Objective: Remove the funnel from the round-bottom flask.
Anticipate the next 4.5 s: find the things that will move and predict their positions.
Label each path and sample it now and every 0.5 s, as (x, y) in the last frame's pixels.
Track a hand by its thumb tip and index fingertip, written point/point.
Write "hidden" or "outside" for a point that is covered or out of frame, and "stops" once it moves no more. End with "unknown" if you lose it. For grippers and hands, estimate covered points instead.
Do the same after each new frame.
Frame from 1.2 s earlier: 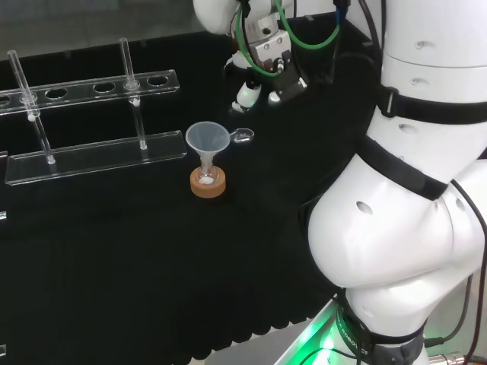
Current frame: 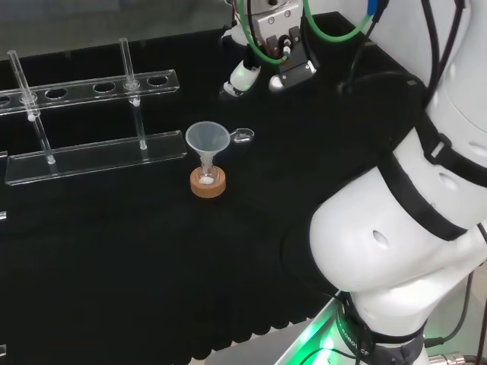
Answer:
five-fingered robot hand: (223, 96)/(222, 49) (205, 116)/(206, 66) (191, 134)/(192, 83) (188, 146)/(191, 96) (186, 158)/(190, 109) (186, 168)/(192, 120) (189, 170)/(193, 124) (194, 168)/(193, 127) (199, 167)/(196, 132) (196, 166)/(196, 133)

